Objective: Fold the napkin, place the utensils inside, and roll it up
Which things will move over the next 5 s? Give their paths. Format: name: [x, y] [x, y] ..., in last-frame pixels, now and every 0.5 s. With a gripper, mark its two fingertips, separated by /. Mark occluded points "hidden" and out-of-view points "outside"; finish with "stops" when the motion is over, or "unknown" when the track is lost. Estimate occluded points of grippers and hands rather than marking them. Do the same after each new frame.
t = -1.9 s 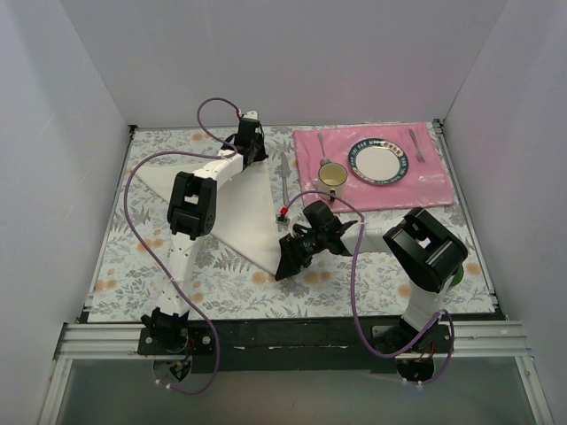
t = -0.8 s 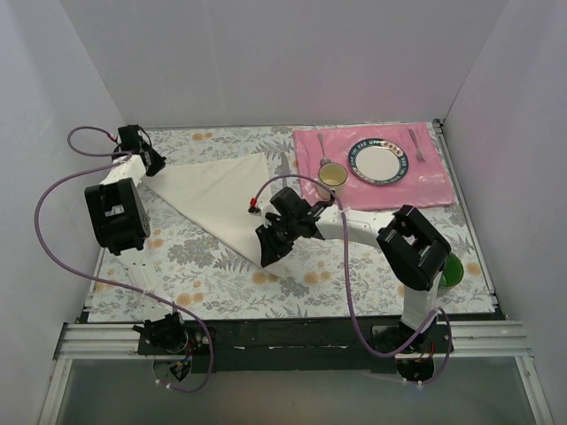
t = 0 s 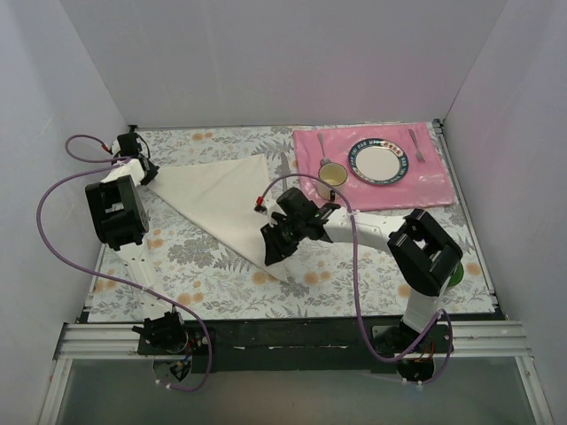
robot's left gripper: [150, 178]/[152, 177] [144, 179]/[145, 178] [203, 156]/[205, 154] [237, 160]/[238, 159] [234, 161]/[235, 160] [226, 157]/[229, 154] [220, 178]/[224, 176] [181, 169]/[190, 161] [181, 183]/[191, 169] [198, 200]/[202, 195] [183, 208]/[184, 205]
robot's right gripper: [265, 263]/[269, 260] [272, 274]/[275, 272] [260, 213]/[267, 210] [256, 194]/[260, 194] [266, 207]/[269, 206] [252, 220]/[258, 217] [267, 266]/[273, 263] [278, 271]/[284, 267] [260, 263]/[267, 257] [269, 273]/[276, 267] [259, 269]/[264, 265]

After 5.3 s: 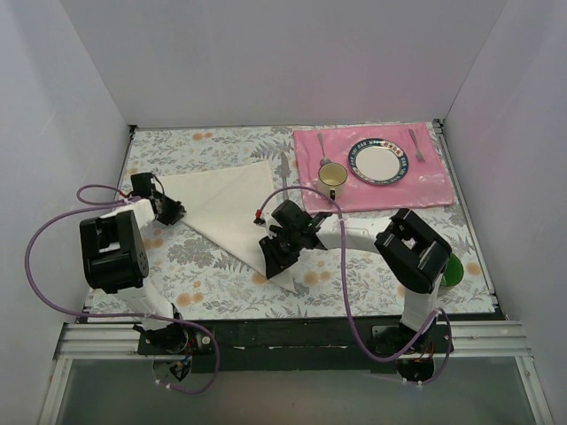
silver table knife: [285, 179] [285, 179] [285, 179] [285, 179] [289, 194] [291, 201] [292, 203] [293, 206] [293, 212] [294, 218] [294, 220]
robot's left gripper: [181, 215]/[184, 211] [201, 193]/[212, 181] [206, 192]/[222, 179] [200, 186]/[218, 173] [197, 179]/[216, 166] [199, 180]/[218, 167] [199, 180]/[219, 166] [199, 180]/[219, 166] [211, 189]/[230, 174] [236, 211]/[249, 196] [270, 216]/[285, 206]
robot's right gripper: [267, 276]/[273, 272] [263, 183]/[279, 179] [277, 188]/[290, 183] [280, 190]/[287, 187] [291, 202]/[291, 202] [295, 206]/[295, 206] [289, 208]/[296, 204] [295, 214]/[297, 212] [298, 219]/[298, 219] [295, 221]/[295, 221] [318, 216]/[321, 215]

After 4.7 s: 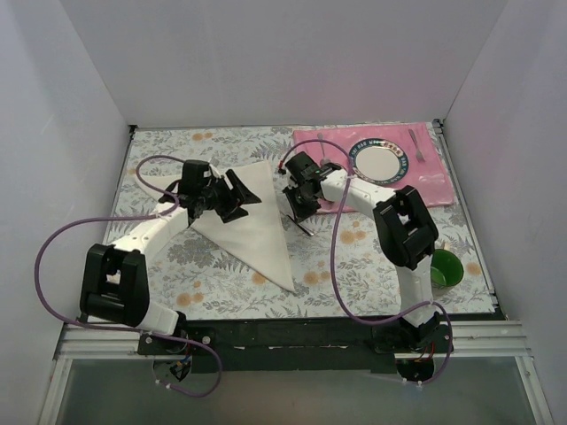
silver table knife: [294, 220] [294, 220] [294, 220] [293, 219] [294, 218] [298, 220] [298, 229] [298, 236] stops
robot's left gripper: [248, 212]/[261, 200] [285, 214]/[301, 204] [290, 229]/[301, 223] [289, 232]/[293, 230] [298, 230]/[302, 228] [303, 223]/[307, 220] [300, 241]/[304, 240] [297, 238]/[311, 232] [292, 230]/[301, 225] [293, 233]/[300, 229] [295, 233]/[299, 231]
robot's right gripper: [297, 221]/[298, 221] [339, 217]/[343, 216] [364, 231]/[368, 230] [366, 230]/[370, 230] [367, 230]/[370, 230] [363, 233]/[366, 233] stops

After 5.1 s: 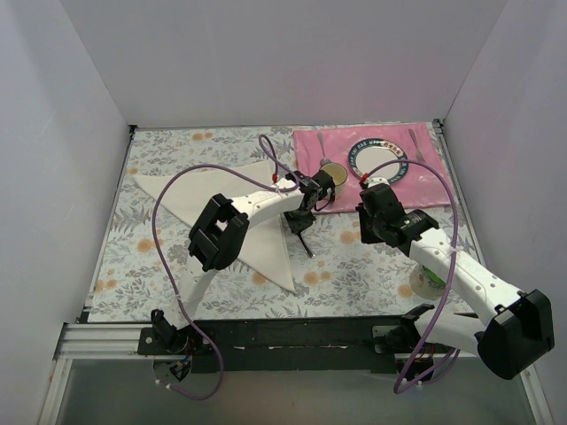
silver table knife: [299, 235] [302, 235] [305, 228] [266, 218] [221, 223] [213, 228] [212, 228] [210, 227] stops
robot's left gripper: [295, 233]/[299, 231] [299, 232]/[302, 231] [302, 224]/[306, 223] [272, 212]/[275, 211] [216, 222]/[218, 220] [208, 227]/[211, 224] [208, 227]/[210, 225] [205, 226]/[208, 224] [203, 227]/[206, 224] stops

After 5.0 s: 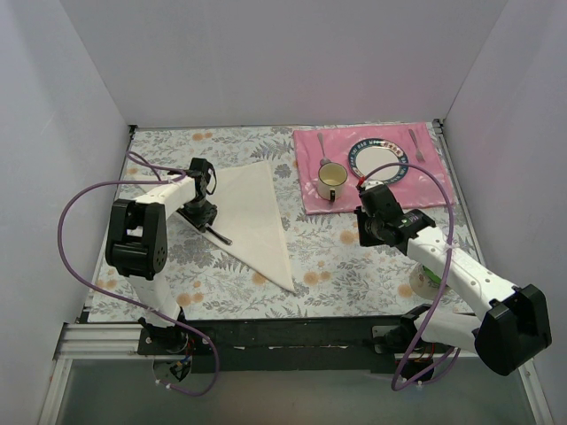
white cloth napkin: [232, 209] [232, 209] [232, 209] [232, 209] [232, 209] [232, 209] [232, 208] [234, 210] [238, 213] [241, 215] [242, 217]
robot's left gripper: [203, 230]/[208, 224] [184, 209]/[207, 186] [137, 217]/[150, 190] [142, 207]/[148, 191] [137, 199]/[142, 186] [136, 188]/[139, 179] [138, 181]/[139, 178] [154, 175]/[155, 172] [195, 185]/[196, 183] [211, 212]/[213, 210] [213, 227]/[215, 223]
robot's right gripper: [361, 238]/[364, 238] [354, 239]/[356, 238] [334, 237]/[341, 234] [332, 239]/[338, 235] [332, 238]/[338, 236] [332, 237]/[338, 234] [332, 238]/[338, 235] [329, 240]/[336, 237] [326, 240]/[332, 238] stops

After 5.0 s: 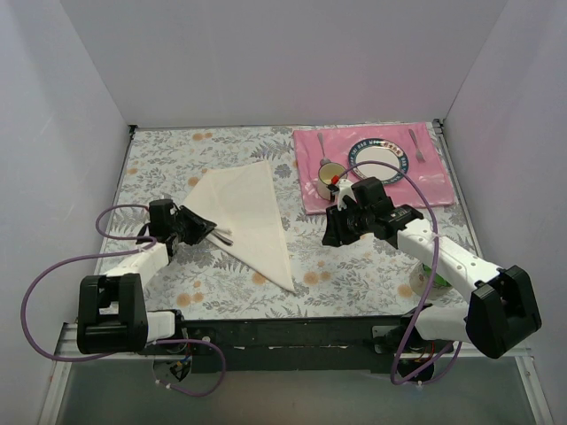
robot's left gripper: [213, 227]/[215, 223] [214, 216]/[225, 205] [229, 226]/[246, 222] [221, 230]/[236, 228] [225, 228]/[227, 228] [222, 234]/[224, 234] [222, 238]/[225, 238] [219, 216]/[241, 212] [279, 267]/[292, 278] [293, 281]/[303, 293] [289, 279]/[300, 291]
robot's right gripper: [323, 242]/[329, 239] [320, 243]/[327, 240] [319, 243]/[326, 240] [319, 243]/[326, 240] [319, 243]/[327, 239] [319, 243]/[326, 240] [317, 245]/[324, 241] [318, 244]/[327, 240] [337, 234]/[348, 231] [339, 236]/[350, 233] [339, 239]/[350, 236]

